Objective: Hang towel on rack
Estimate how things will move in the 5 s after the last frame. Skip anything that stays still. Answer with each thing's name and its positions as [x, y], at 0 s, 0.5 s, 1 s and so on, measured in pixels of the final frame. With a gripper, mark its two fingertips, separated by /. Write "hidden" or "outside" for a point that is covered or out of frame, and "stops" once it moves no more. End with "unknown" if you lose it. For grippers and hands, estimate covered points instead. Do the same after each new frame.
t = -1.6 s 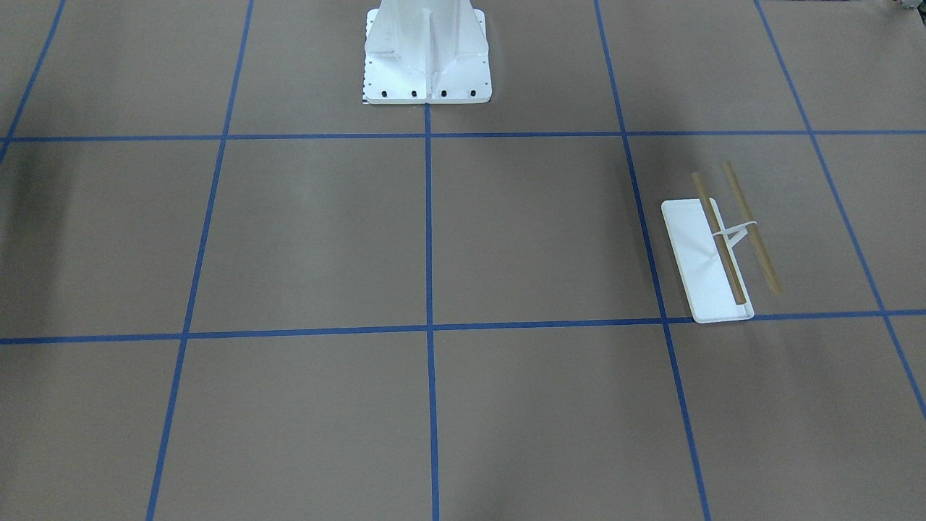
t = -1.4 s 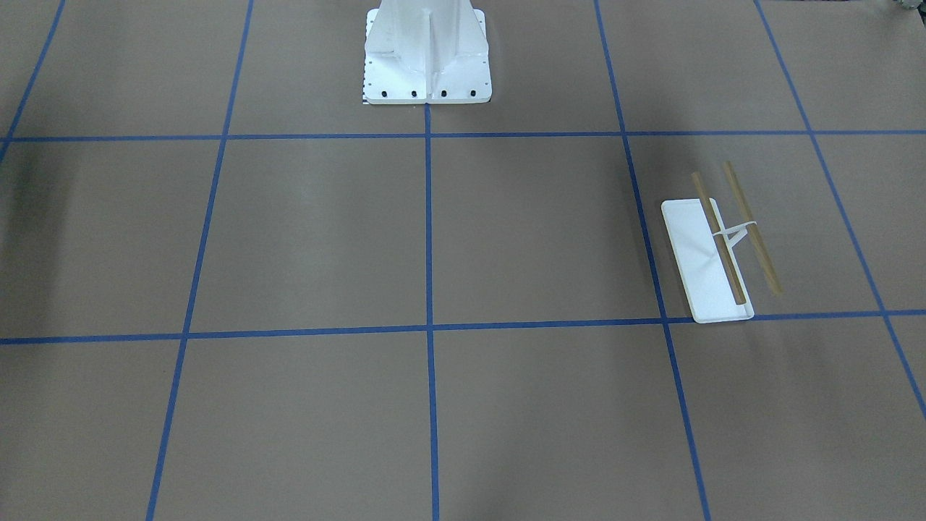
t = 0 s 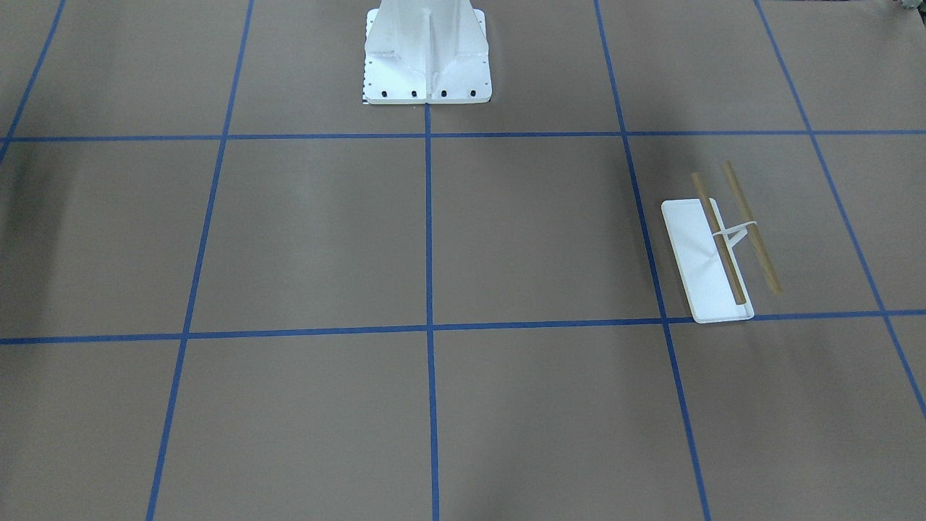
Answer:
robot's right gripper: outside outside outside outside outside outside outside outside outside outside [62, 348]/[60, 349]

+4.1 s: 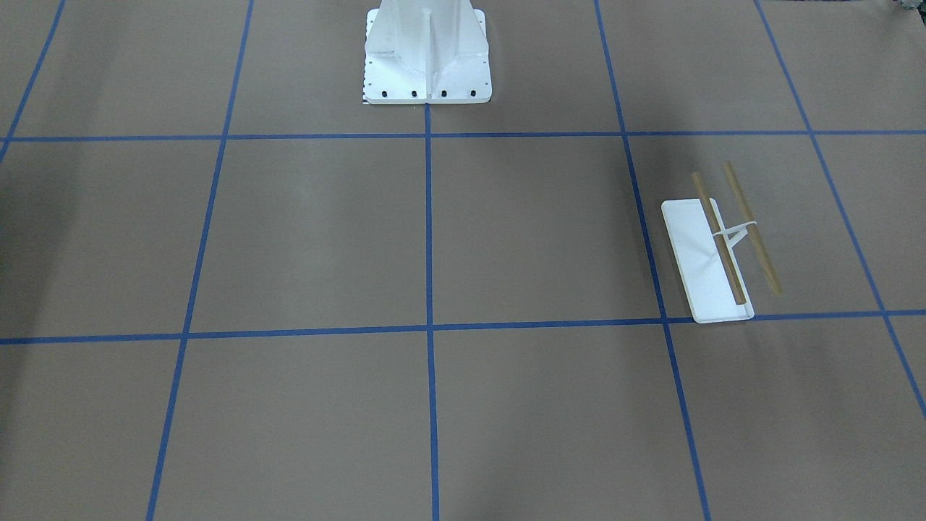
gray and blue towel: hidden hidden [135, 363] [224, 332] [312, 301] [367, 282] [375, 277] [383, 273] stops
robot's left gripper: outside outside outside/[885, 287] [728, 289]/[677, 302] [573, 267]/[525, 285] [508, 274]/[461, 289] [487, 274]/[441, 286] [468, 261]/[423, 274] [454, 250]/[410, 263] [442, 250]/[406, 261] [432, 255]/[412, 261]
robot's right gripper: outside outside [99, 335]/[98, 336] [190, 307]/[189, 307] [293, 275]/[292, 275] [357, 244]/[356, 244] [372, 237]/[371, 237] stops

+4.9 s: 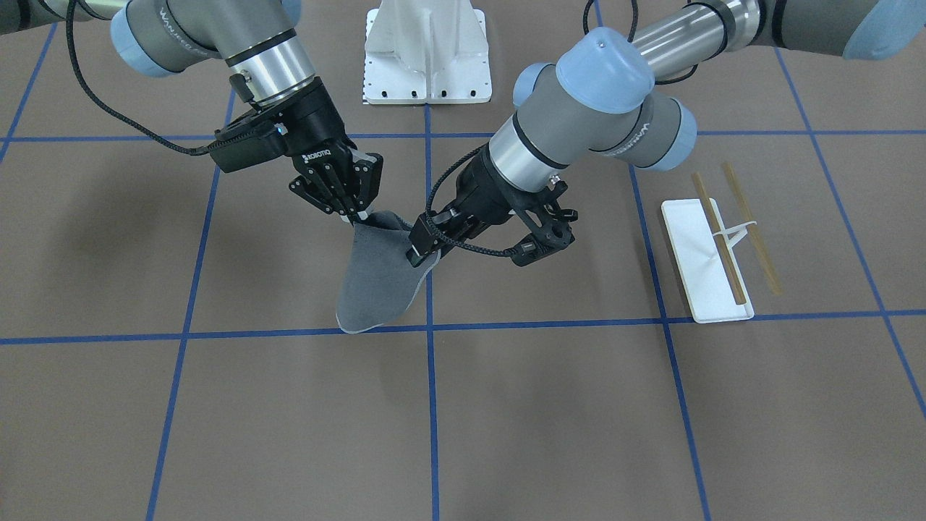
gray and blue towel: [383, 271] [391, 271] [399, 272] [514, 280] [628, 289] [700, 281] [741, 266] [751, 253] [755, 255] [758, 256] [751, 261]
robot's left gripper: [436, 253]/[409, 261] [422, 258]/[420, 259] [428, 263]/[427, 263] [484, 251]/[483, 251] [646, 244]/[646, 244] [757, 245]/[757, 245] [801, 232]/[801, 232] [829, 214]/[828, 214] [839, 210]/[839, 209] [833, 226]/[824, 225] [878, 236]/[832, 233]
robot's right gripper: [371, 234]/[369, 235] [372, 234]/[371, 234] [372, 231]/[358, 234] [358, 226]/[306, 237] [299, 258]/[242, 266] [191, 303]/[125, 312] [18, 314]/outside outside outside outside outside

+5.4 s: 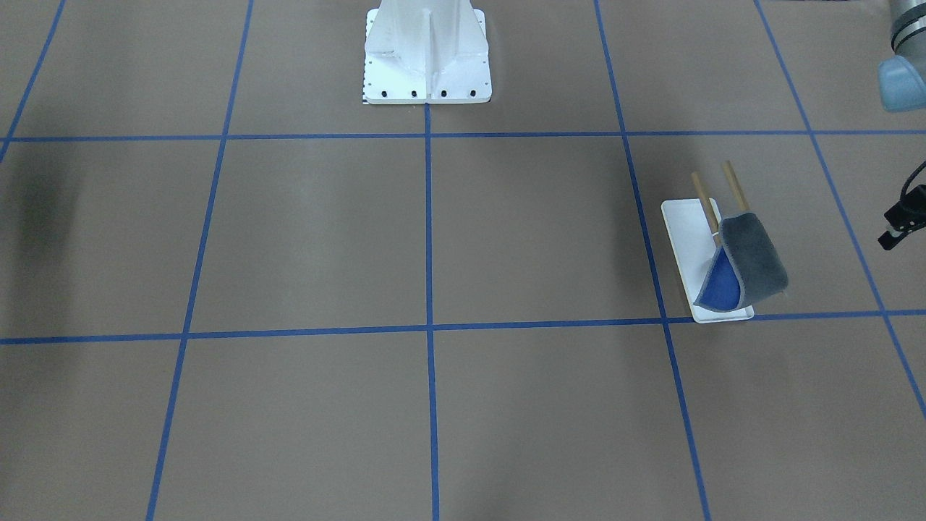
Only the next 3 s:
robot's left gripper: outside/[884, 247] outside outside outside outside stops

